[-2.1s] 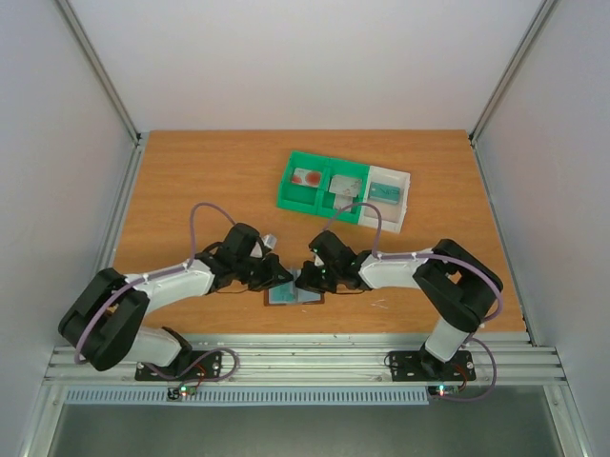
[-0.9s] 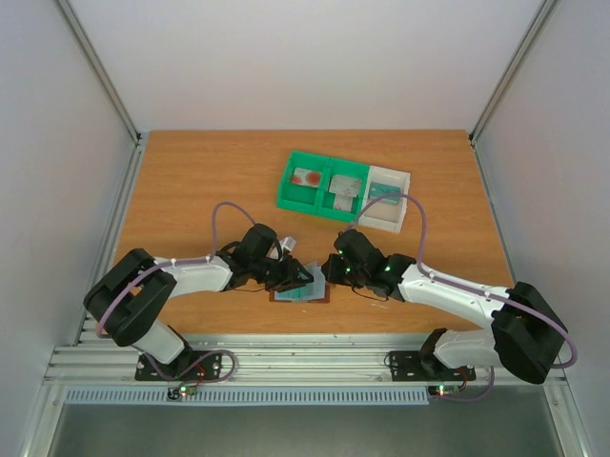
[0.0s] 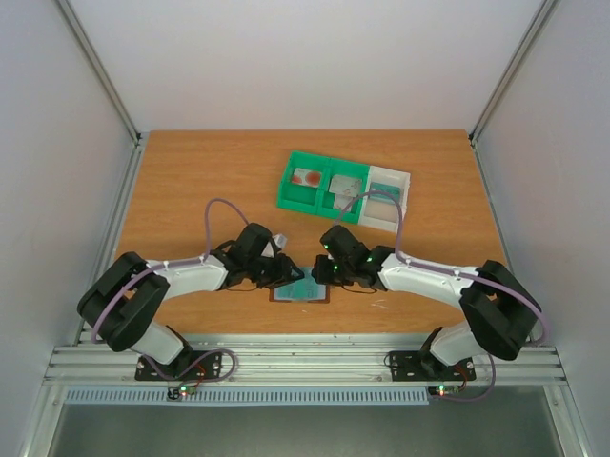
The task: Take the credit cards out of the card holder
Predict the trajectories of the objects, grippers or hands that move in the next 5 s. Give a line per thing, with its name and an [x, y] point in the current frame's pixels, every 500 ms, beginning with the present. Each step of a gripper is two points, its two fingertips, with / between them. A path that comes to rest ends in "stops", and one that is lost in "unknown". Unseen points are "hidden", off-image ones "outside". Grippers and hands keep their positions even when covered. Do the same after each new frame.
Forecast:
teal VIP card: [300, 284] [302, 284] [302, 284] [302, 284] [299, 281] [293, 276] [291, 272] [288, 268] [286, 271] [286, 289] [287, 296]
robot's left gripper: [295, 279]/[303, 276] [291, 282]/[299, 280] [294, 283]/[301, 280] [298, 283]/[298, 283] [293, 278]/[293, 278] [285, 273]/[285, 272] [281, 266]/[281, 266] [281, 255]/[281, 255] [268, 260]/[282, 256] [265, 285]/[277, 288] [272, 291]/[273, 291]
robot's right gripper: [313, 273]/[317, 274] [317, 282]/[320, 283] [317, 282]/[319, 282] [316, 282]/[319, 282] [317, 282]/[320, 282] [310, 275]/[316, 276] [294, 265]/[311, 276] [295, 264]/[297, 265] [295, 273]/[295, 273] [294, 291]/[294, 291] [295, 295]/[295, 295]

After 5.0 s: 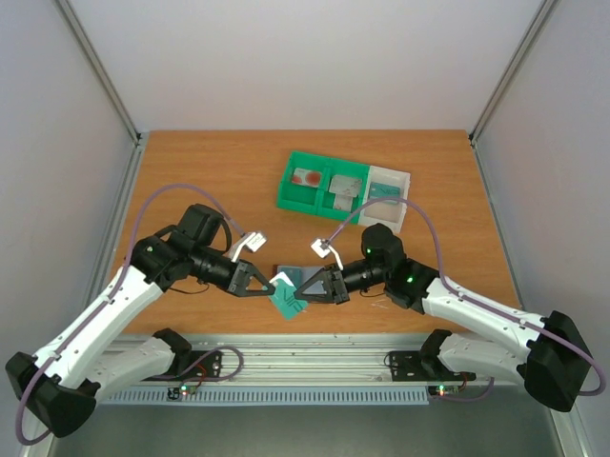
teal VIP card: [287, 296] [294, 276] [299, 247] [297, 235] [297, 239] [313, 229] [339, 202] [376, 184] [386, 188] stops
robot's left gripper: [273, 291]/[273, 291] [282, 273]/[282, 273] [285, 247]/[285, 247] [283, 235]/[283, 235] [278, 240]/[283, 236] [264, 254]/[282, 244] [253, 262]/[277, 255] [255, 257]/[281, 252] [260, 257]/[286, 250] [265, 256]/[290, 249] [267, 257]/[291, 250]
robot's right gripper: [295, 296]/[295, 296] [294, 273]/[300, 272] [302, 253]/[304, 255] [313, 250]/[313, 250] [311, 251]/[311, 252] [318, 238]/[318, 238] [350, 211]/[350, 211] [382, 188]/[382, 188] [397, 191]/[397, 191] [392, 184]/[392, 184] [390, 189]/[390, 189]

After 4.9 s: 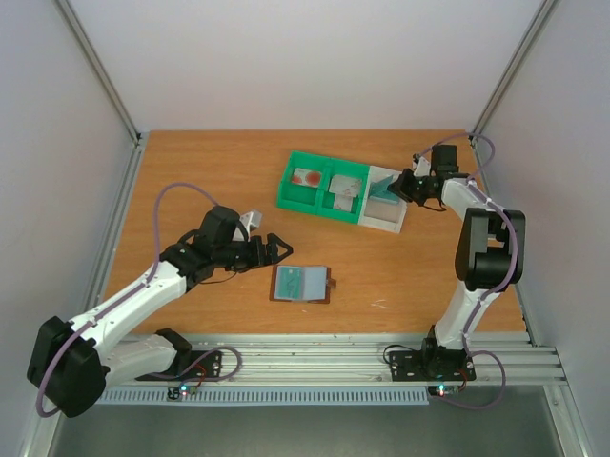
robot's left gripper: [266, 257]/[291, 250] [266, 259]/[291, 252] [261, 269]/[287, 262] [266, 282]/[284, 277] [273, 284]/[281, 282] [279, 286]/[280, 285] [279, 289]/[279, 289] stops
robot's right gripper: [390, 188]/[390, 188] [393, 190]/[394, 191] [395, 186]/[400, 190] [370, 199]/[376, 204] [328, 233]/[334, 236] [298, 269]/[303, 270] [299, 281]/[303, 282] [297, 284]/[301, 285] stops

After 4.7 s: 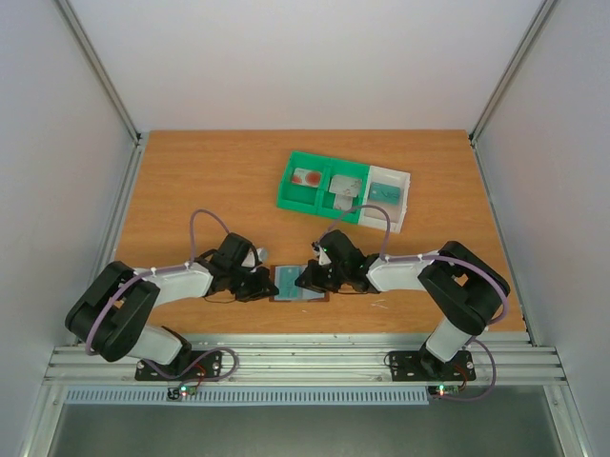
teal VIP card: [290, 283] [291, 283] [295, 282] [294, 282] [292, 282] [292, 282] [292, 282] [296, 282] [305, 279] stops
robot's left gripper: [277, 292]/[277, 292] [277, 292]/[278, 292] [277, 292]/[278, 292] [277, 292]/[278, 292] [277, 292]/[278, 292] [277, 292]/[278, 292] [277, 292]/[278, 292] [277, 292]/[277, 292] [277, 292]/[278, 292] [272, 293]/[278, 290] [269, 262]/[284, 259]
robot's right gripper: [297, 283]/[297, 283] [299, 283]/[299, 283] [303, 281]/[303, 281] [302, 281]/[303, 282] [307, 282]/[307, 283] [302, 281]/[306, 282] [299, 284]/[300, 284] [304, 281]/[304, 281] [314, 280]/[314, 280] [318, 268]/[318, 268] [317, 274]/[317, 274]

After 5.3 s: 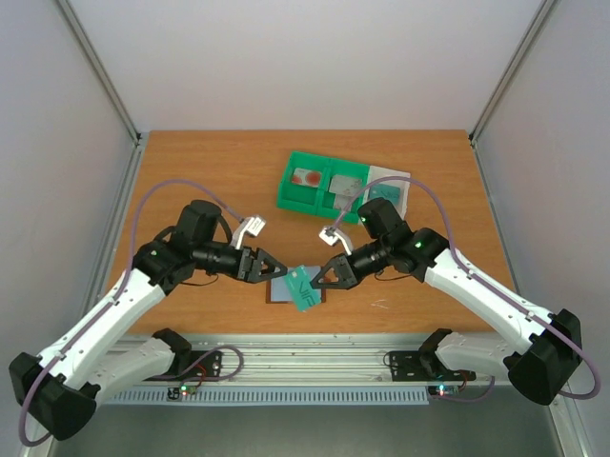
teal VIP card: [302, 288] [301, 277] [300, 266] [295, 249] [290, 232] [287, 229] [283, 228] [290, 235] [325, 211] [373, 196] [385, 186]
robot's left gripper: [275, 268]/[286, 271] [283, 280]/[284, 280] [285, 275]/[285, 275] [279, 244]/[279, 243] [276, 232]/[276, 232] [271, 229]/[271, 229] [267, 229]/[268, 229] [251, 247]/[269, 235] [240, 261]/[268, 251] [241, 272]/[272, 266] [245, 276]/[275, 272]
robot's right gripper: [313, 284]/[313, 284] [309, 285]/[309, 285] [306, 271]/[312, 269] [305, 244]/[314, 251] [299, 234]/[301, 238] [296, 233]/[297, 237] [295, 238]/[295, 238] [302, 244]/[302, 244] [335, 214]/[336, 214] [380, 204]/[380, 204] [394, 192]/[394, 192]

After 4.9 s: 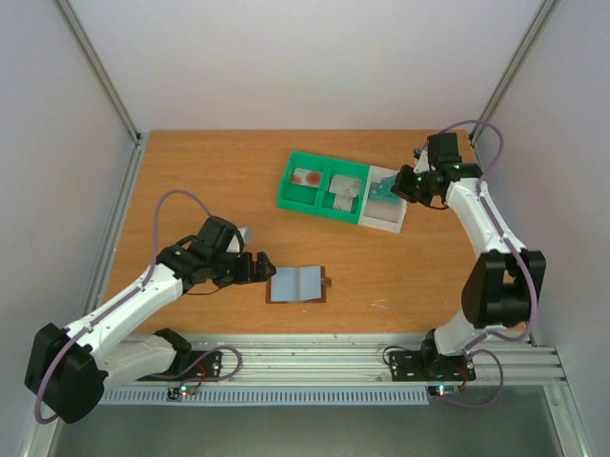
robot's left gripper: [245, 276]/[275, 271] [247, 278]/[277, 273] [251, 276]/[279, 271] [255, 275]/[281, 271] [257, 276]/[281, 271] [261, 275]/[282, 270] [264, 283]/[283, 277] [269, 284]/[284, 279] [272, 283]/[285, 279] [275, 285]/[283, 282] [286, 282]/[286, 282]
robot's right gripper: [394, 190]/[394, 190] [388, 183]/[388, 183] [386, 184]/[386, 185] [390, 184]/[392, 185] [390, 185]/[396, 188] [376, 179]/[385, 183] [344, 219]/[354, 222] [320, 261]/[330, 263] [314, 283]/[320, 284] [311, 283]/[316, 284] [309, 283]/[313, 284]

